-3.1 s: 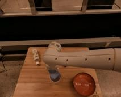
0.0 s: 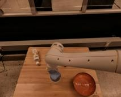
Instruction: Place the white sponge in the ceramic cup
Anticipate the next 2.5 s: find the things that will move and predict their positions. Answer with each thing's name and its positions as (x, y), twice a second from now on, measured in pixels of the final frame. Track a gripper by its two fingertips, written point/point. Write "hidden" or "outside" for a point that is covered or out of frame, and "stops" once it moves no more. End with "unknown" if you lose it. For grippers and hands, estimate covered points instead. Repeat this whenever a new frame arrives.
robot's right gripper: (52, 75)/(51, 75) (54, 76)/(49, 76) (59, 76)/(45, 77) (60, 76)/(45, 77) (62, 76)/(47, 75) (61, 75)/(46, 75)

